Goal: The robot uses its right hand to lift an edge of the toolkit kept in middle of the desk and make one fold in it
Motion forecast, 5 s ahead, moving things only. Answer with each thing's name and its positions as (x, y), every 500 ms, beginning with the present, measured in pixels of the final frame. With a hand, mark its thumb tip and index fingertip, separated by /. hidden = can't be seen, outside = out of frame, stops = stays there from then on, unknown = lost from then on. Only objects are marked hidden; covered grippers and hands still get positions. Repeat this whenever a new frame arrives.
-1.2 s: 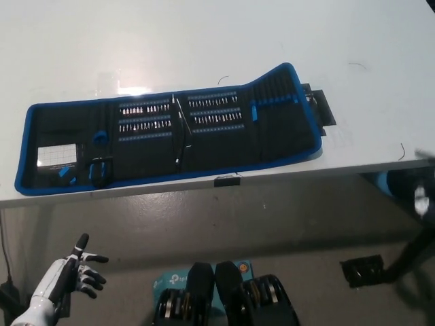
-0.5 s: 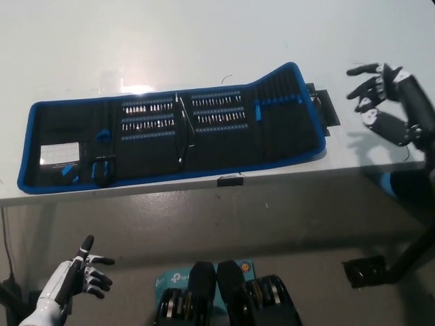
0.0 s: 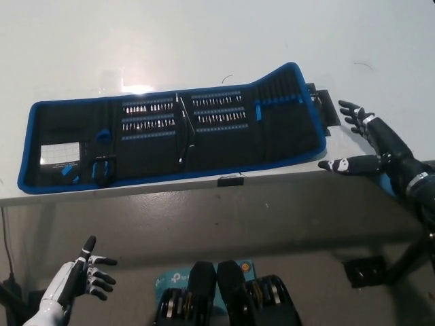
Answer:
black toolkit case with blue trim: (171, 135) (171, 135) (171, 135) (171, 135) (154, 136) (147, 137) (139, 137) (121, 142) (112, 148) (107, 151) (108, 151)
left robot hand: (93, 237)/(116, 263) (88, 236)/(112, 261) (88, 235)/(112, 262) (88, 234)/(112, 260) (90, 231)/(114, 255) (92, 229)/(117, 254) (94, 228)/(119, 254) (97, 225)/(122, 250) (100, 222)/(125, 247) (105, 220)/(129, 245) (105, 221)/(129, 247)
right robot hand: (318, 164)/(338, 103) (296, 160)/(323, 109) (287, 144)/(320, 105) (287, 134)/(319, 106) (269, 134)/(294, 112) (268, 134)/(286, 120) (251, 120)/(260, 105) (214, 144)/(212, 127) (196, 167)/(190, 149) (190, 167)/(185, 149) (180, 181)/(172, 136)

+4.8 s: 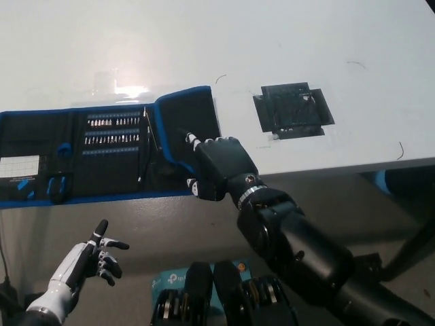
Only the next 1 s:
right robot hand: (188, 177)/(179, 130) (169, 187)/(162, 143) (242, 133)/(233, 89)

